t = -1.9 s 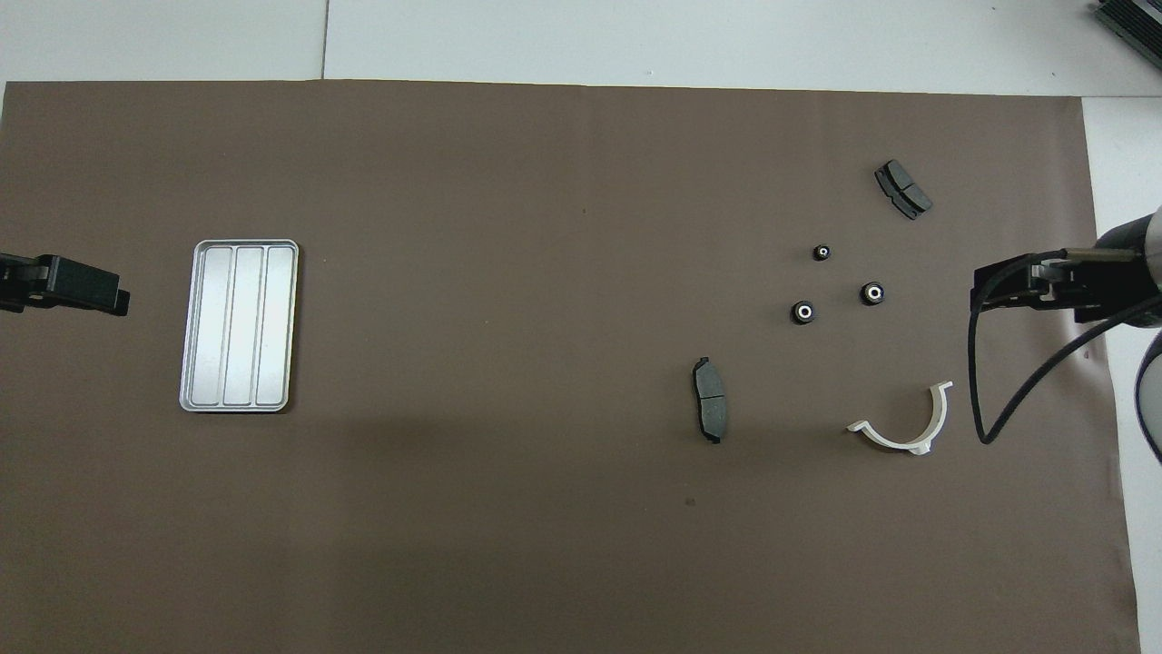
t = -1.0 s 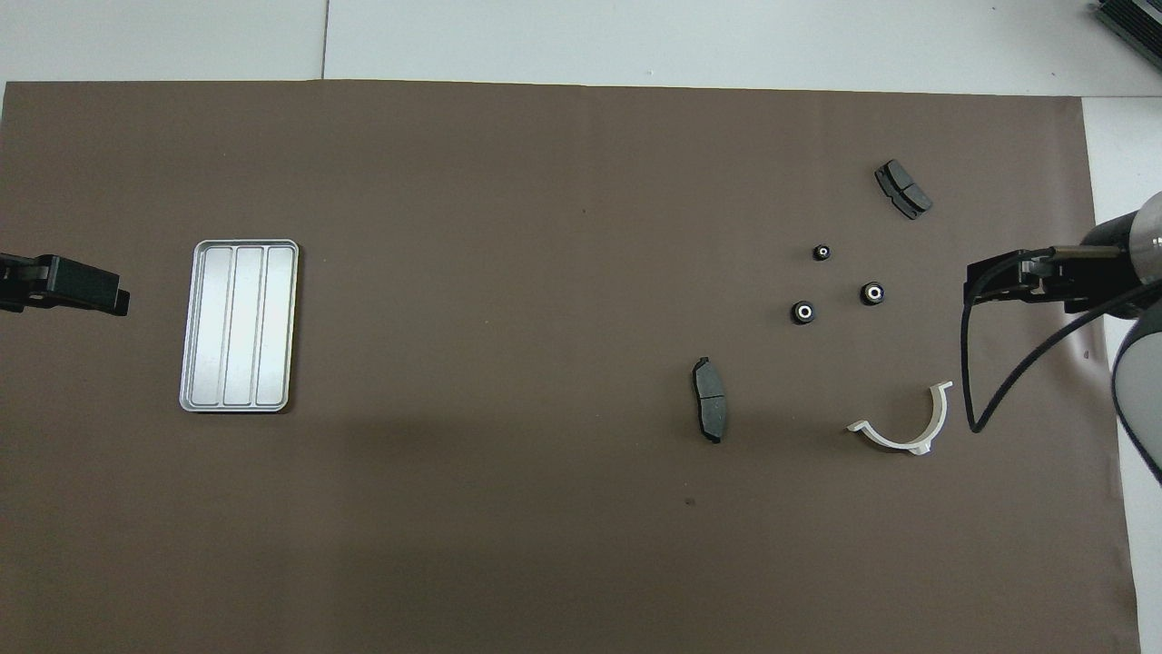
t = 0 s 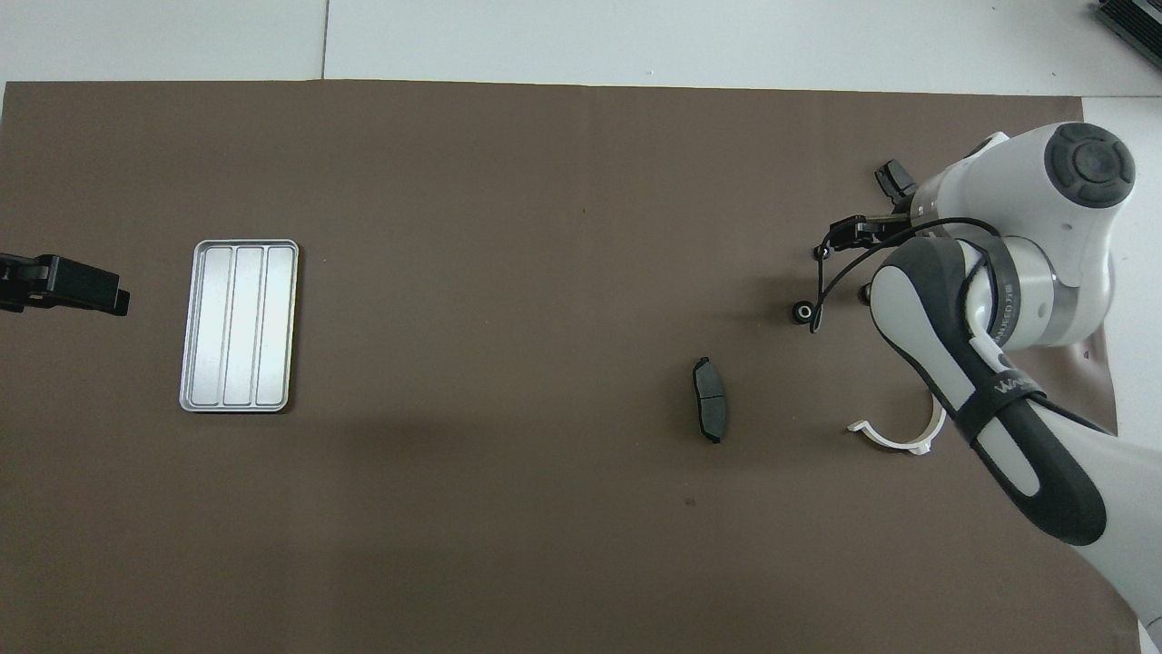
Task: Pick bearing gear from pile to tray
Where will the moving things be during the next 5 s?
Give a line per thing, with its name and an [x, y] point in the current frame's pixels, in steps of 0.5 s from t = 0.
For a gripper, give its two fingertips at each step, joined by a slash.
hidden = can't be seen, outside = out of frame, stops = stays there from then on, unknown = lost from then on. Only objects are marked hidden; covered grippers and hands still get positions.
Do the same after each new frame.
small black bearing gear: [821, 253] hidden [821, 253] [821, 253] hidden hidden hidden hidden hidden hidden [550, 258]
robot's left gripper: [115, 302]/[15, 300] [115, 302]/[15, 300] [115, 302]/[15, 300] [115, 302]/[15, 300] [115, 302]/[15, 300] [115, 302]/[15, 300] [115, 302]/[15, 300] [115, 302]/[15, 300] [114, 302]/[15, 300] [117, 297]/[17, 296] [222, 280]/[128, 274]
robot's right gripper: [882, 244]/[818, 245] [850, 246]/[802, 247] [839, 252]/[810, 254] [837, 259]/[810, 261] [828, 259]/[816, 261] [812, 222]/[798, 222] [644, 235]/[630, 232] [548, 257]/[535, 253] [549, 255]/[537, 252] [578, 250]/[536, 240] [746, 185]/[675, 174]

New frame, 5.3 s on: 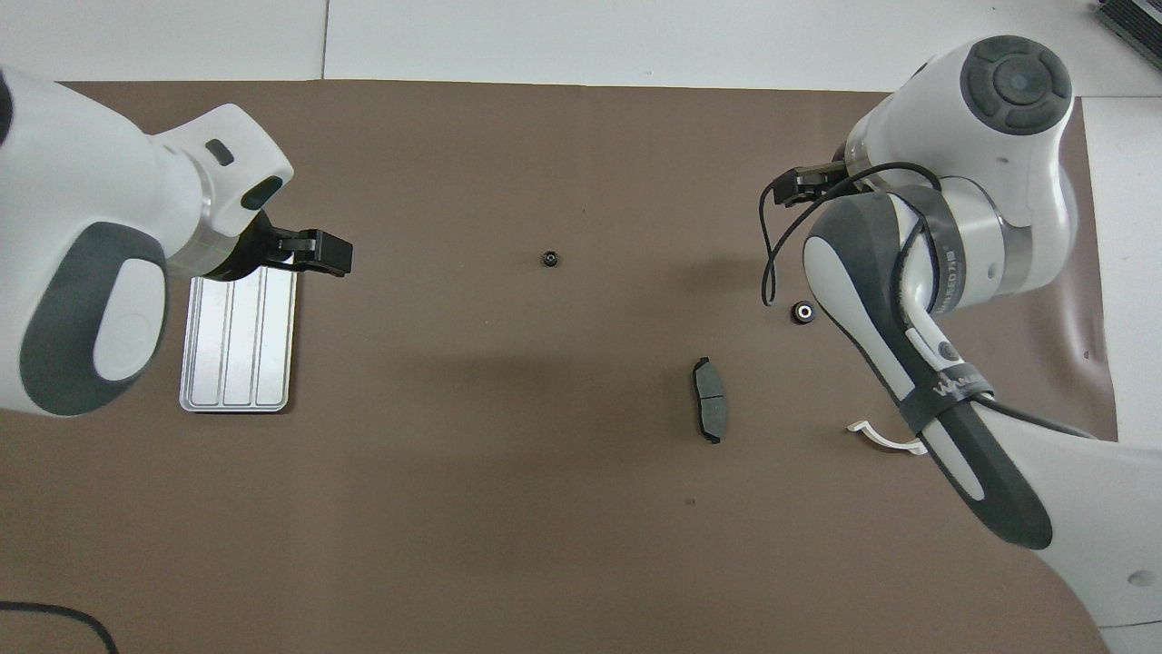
small black bearing gear: [550, 258] [550, 258] [550, 258] [550, 258] [550, 258] hidden [496, 233] [385, 255] [287, 290] [259, 318] [259, 318]
black bearing gear: hidden [871, 292] [871, 292] [871, 292] [871, 292] [870, 292] hidden hidden hidden hidden [570, 249]
robot's left gripper: [330, 263]/[245, 259] [457, 261]/[384, 258] [539, 244]/[474, 245] [569, 249]/[509, 250] [560, 246]/[522, 246] [544, 243]/[531, 242] [509, 229]/[495, 229] [381, 253]/[366, 253] [261, 300]/[246, 299] [254, 322]/[240, 321] [262, 323]/[213, 319]
robot's right gripper: [863, 190]/[790, 197] [916, 250]/[856, 275] [913, 287]/[857, 311] [889, 289]/[853, 303] [885, 291]/[856, 301] [880, 287]/[859, 295] [812, 250]/[788, 252] [670, 245]/[645, 243] [586, 247]/[563, 244] [584, 247]/[559, 245] [644, 225]/[581, 216]

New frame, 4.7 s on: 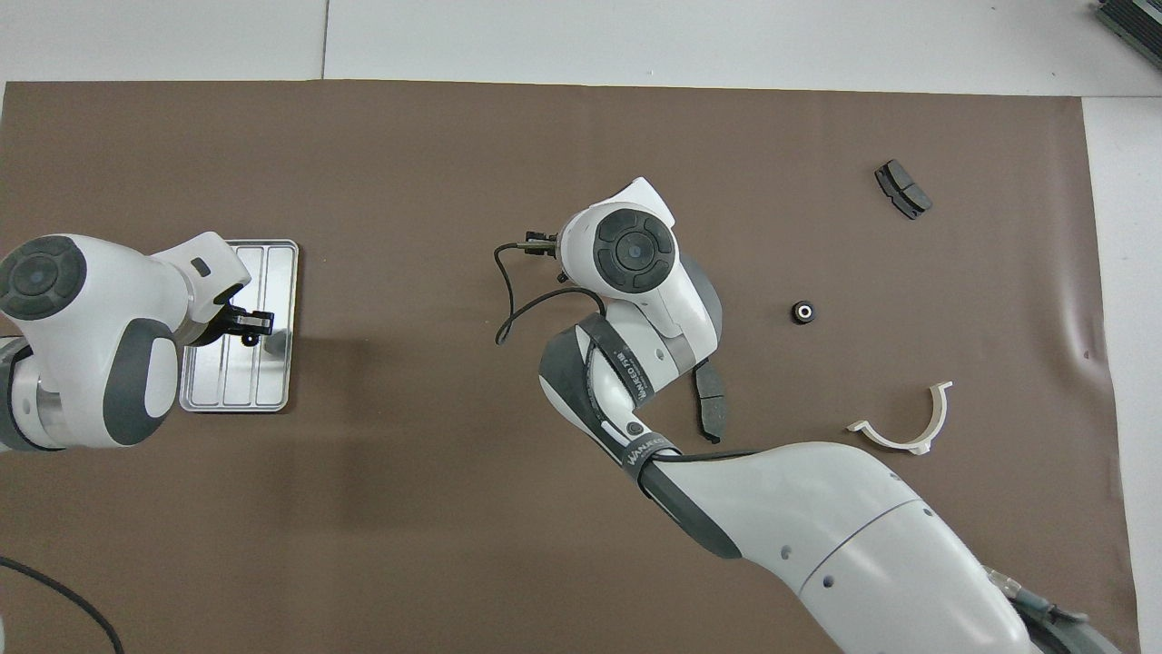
robot's left gripper: [255, 324]/[238, 322] [267, 318]/[202, 313] [313, 281]/[242, 274] [431, 265]/[359, 264] [531, 253]/[463, 252] [565, 246]/[500, 246] [584, 238]/[522, 238] [588, 234]/[527, 234] [583, 236]/[540, 236] [591, 243]/[547, 242] [580, 241]/[558, 241]
robot's right gripper: [592, 248]/[552, 244] [699, 203]/[632, 194] [837, 224]/[766, 231] [850, 277]/[788, 291] [835, 291]/[788, 302] [824, 299]/[787, 308] [823, 306]/[786, 315] [818, 307]/[787, 315] [812, 309]/[790, 314] [815, 267]/[791, 268] [790, 261]/[766, 260]

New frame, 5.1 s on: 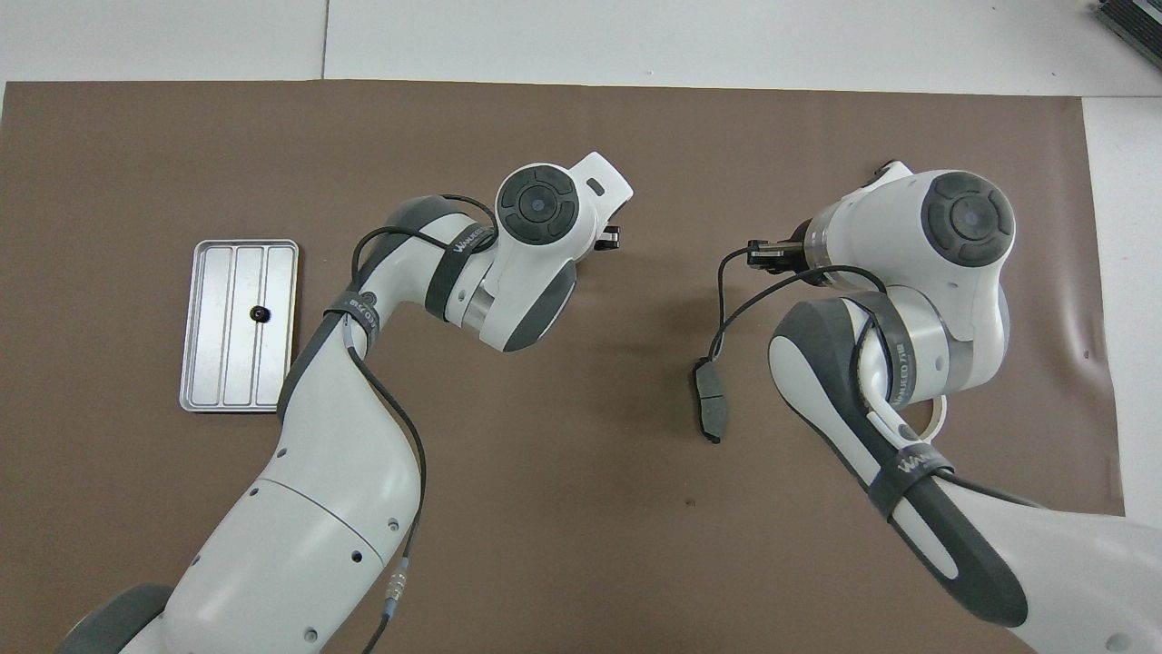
black bearing gear: hidden [525, 207] [440, 216] [239, 289] [222, 315] [218, 341] [218, 342] hidden hidden [218, 342] [218, 342]
robot's left gripper: [580, 239]/[558, 239] [522, 209]/[498, 210] [369, 228]/[343, 230] [251, 281]/[226, 282] [224, 319]/[200, 321] [230, 331]/[178, 336] [256, 300]/[189, 300] [378, 291]/[311, 280] [493, 290]/[426, 280] [562, 275]/[500, 265] [566, 264]/[504, 255]
robot's right gripper: [786, 262]/[762, 261] [755, 252]/[730, 251] [602, 251]/[579, 246] [565, 267]/[543, 262] [605, 251]/[546, 239] [771, 202]/[702, 183] [926, 195]/[844, 178] [1047, 233]/[951, 208] [1087, 274]/[988, 264] [1113, 285]/[1016, 271] [1104, 286]/[1007, 276]

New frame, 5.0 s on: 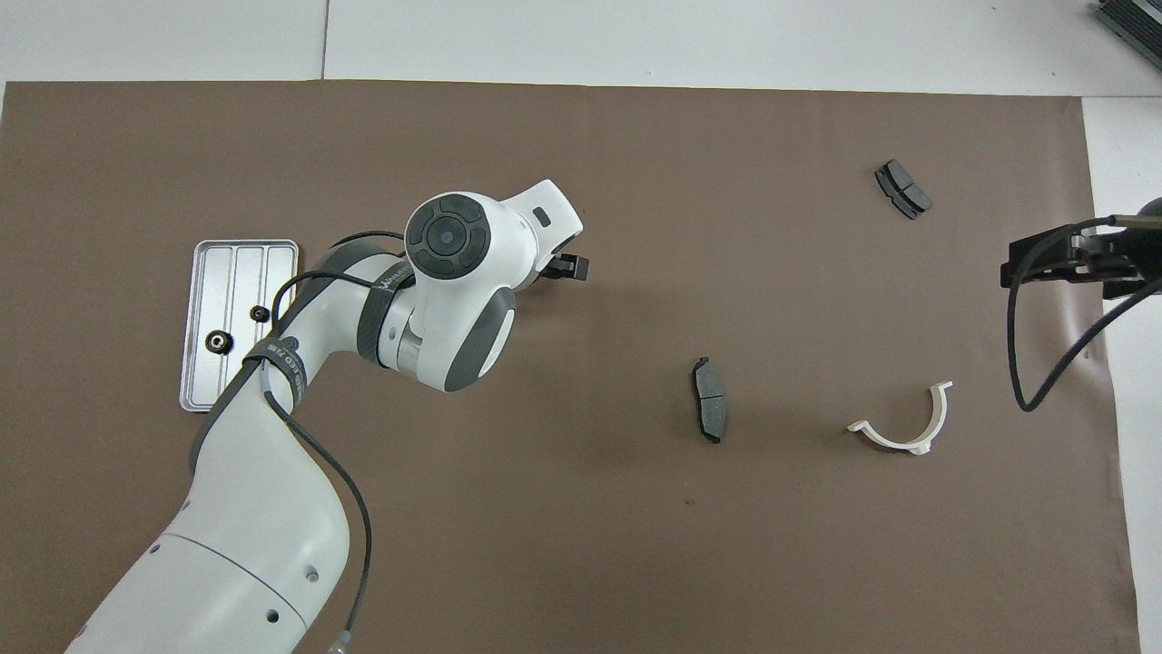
black bearing gear: [556, 267] hidden hidden hidden hidden [416, 251] [335, 267] [264, 276] [234, 276] stops
robot's left gripper: [566, 264]/[504, 255] [578, 271]/[519, 260] [571, 264]/[536, 257] [567, 257]/[546, 251] [551, 248]/[529, 242] [446, 233]/[421, 229] [310, 262]/[285, 261] [243, 263]/[218, 263] [237, 265]/[213, 265] [254, 263]/[192, 265] [250, 277]/[181, 276]

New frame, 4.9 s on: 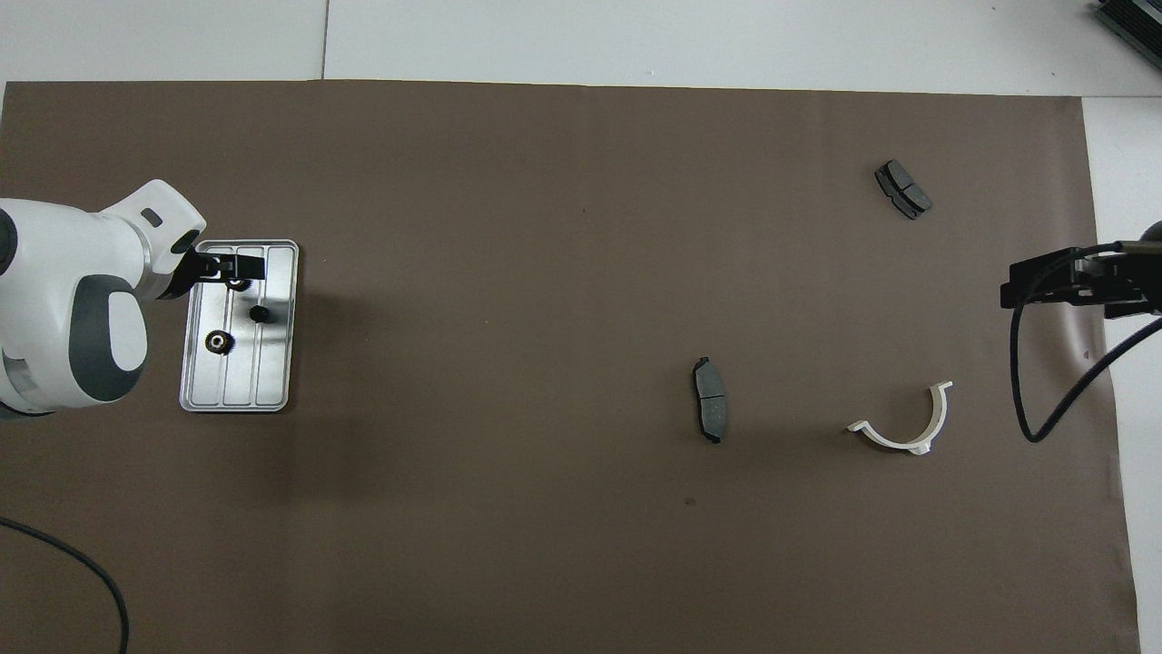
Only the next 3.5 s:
robot's left gripper: [252, 272]/[184, 273] [253, 286]/[179, 283] [265, 296]/[180, 292] [159, 279]/[55, 281] [104, 310]/outside [117, 315]/[10, 313] [116, 307]/[7, 304] [116, 303]/[8, 301]

